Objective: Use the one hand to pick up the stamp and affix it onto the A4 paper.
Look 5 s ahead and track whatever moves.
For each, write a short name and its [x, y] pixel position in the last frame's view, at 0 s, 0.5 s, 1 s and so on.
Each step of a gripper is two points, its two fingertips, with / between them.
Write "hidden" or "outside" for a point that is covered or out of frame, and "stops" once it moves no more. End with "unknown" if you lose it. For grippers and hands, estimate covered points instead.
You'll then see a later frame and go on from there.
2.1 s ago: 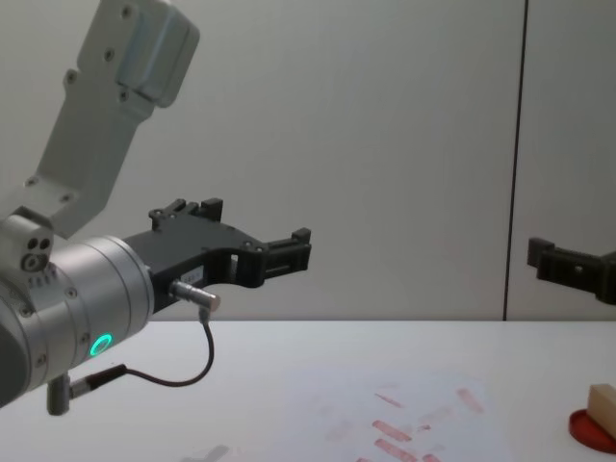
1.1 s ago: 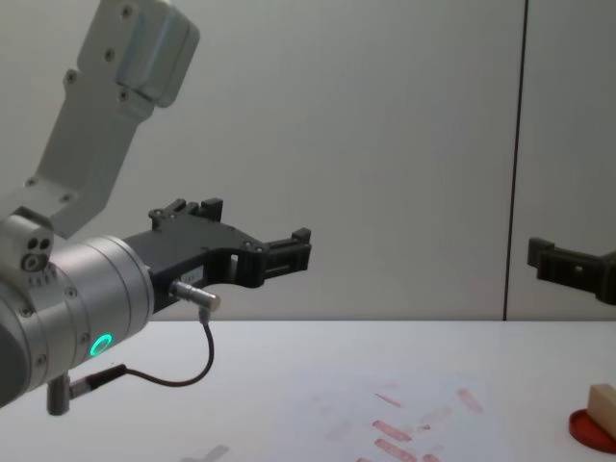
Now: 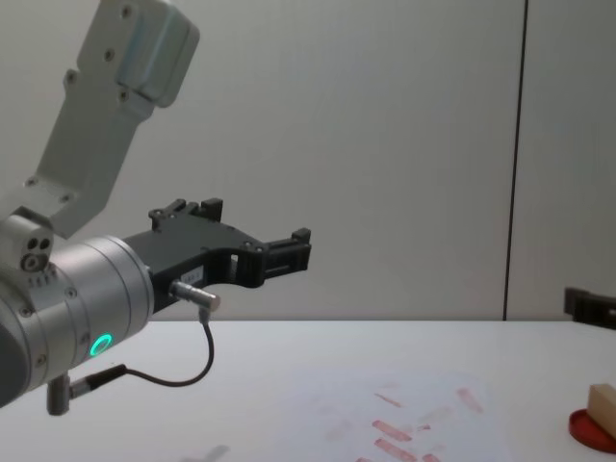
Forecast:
robot's right gripper: [566, 297]/outside [582, 315]/outside [593, 342]/outside [588, 363]/outside [579, 377]/outside [569, 383]/outside [563, 395]/outside [562, 402]/outside [572, 404]/outside [592, 406]/[613, 408] [593, 407]/[612, 409]

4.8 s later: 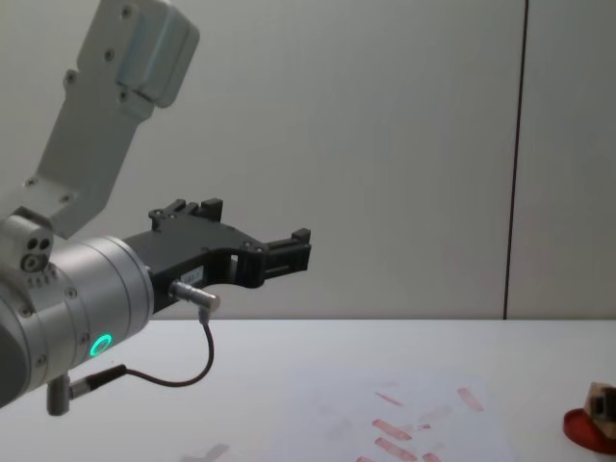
wooden block stamp: [605, 410] [604, 399] [604, 390] [604, 391] [601, 398] [603, 407] [603, 415] [603, 417] [599, 402] [579, 379] [544, 354]
robot's right gripper: [593, 407]/[612, 409] [593, 404]/[612, 405] [593, 385]/[611, 385] [593, 389]/[611, 390] [589, 395]/[607, 395] [592, 403]/[610, 403] [592, 415]/[609, 415] [591, 419]/[608, 419] [586, 402]/[604, 402] [574, 376]/[591, 376] [532, 352]/[548, 350]

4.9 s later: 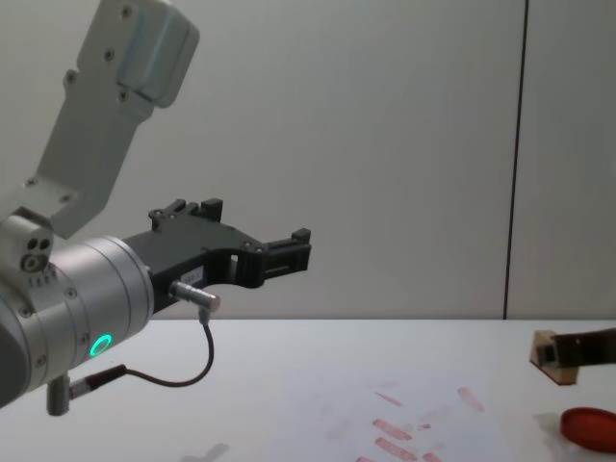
wooden block stamp: [554, 357] [502, 343] [458, 329] [450, 333] [452, 333] [444, 337] [435, 341] [430, 351] [428, 364] [425, 377] [425, 386]
robot's right gripper: [541, 355]/[557, 353] [490, 341]/[505, 339] [445, 327]/[459, 325] [437, 334]/[450, 331] [440, 332]/[452, 330] [430, 324]/[442, 321] [425, 338]/[437, 335] [414, 349]/[426, 346] [413, 365]/[426, 361] [411, 379]/[424, 374] [411, 388]/[424, 383]

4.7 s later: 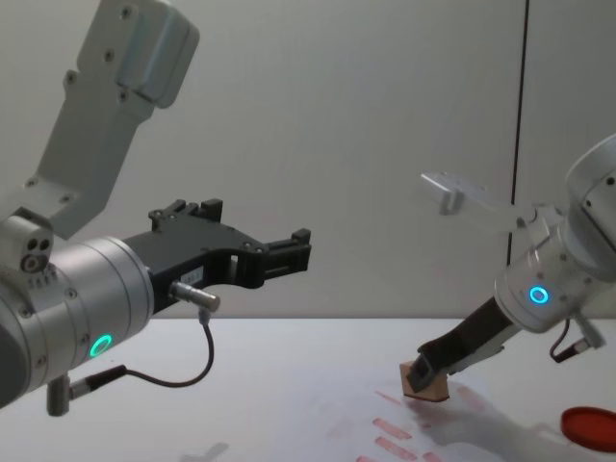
wooden block stamp: [424, 382] [425, 389] [427, 390] [430, 397] [433, 405] [428, 401] [413, 350] [426, 324] [490, 336] [557, 343] [599, 352]
robot's right gripper: [411, 383]/[423, 378] [412, 390]/[424, 386] [415, 394]/[427, 389] [420, 405]/[432, 400] [423, 418]/[435, 413] [419, 414]/[432, 409] [400, 354]/[413, 351] [409, 322]/[421, 319] [473, 342]/[486, 339] [547, 344]/[560, 342] [591, 353]/[605, 350]

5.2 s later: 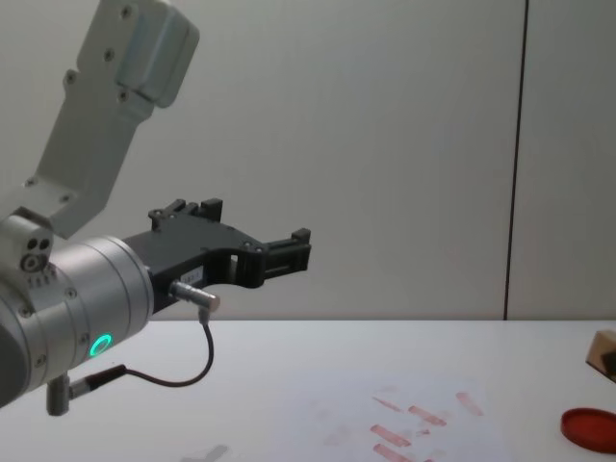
wooden block stamp: [610, 359] [614, 371] [612, 387] [610, 393] [608, 393] [606, 404] [605, 409] stops
robot's right gripper: [606, 364]/outside outside [610, 393]/outside [606, 401]/outside [603, 401]/[614, 397] [598, 402]/outside [583, 405]/outside [575, 400]/outside [556, 358]/[611, 340] [529, 298]/[585, 277] [509, 249]/[567, 226]

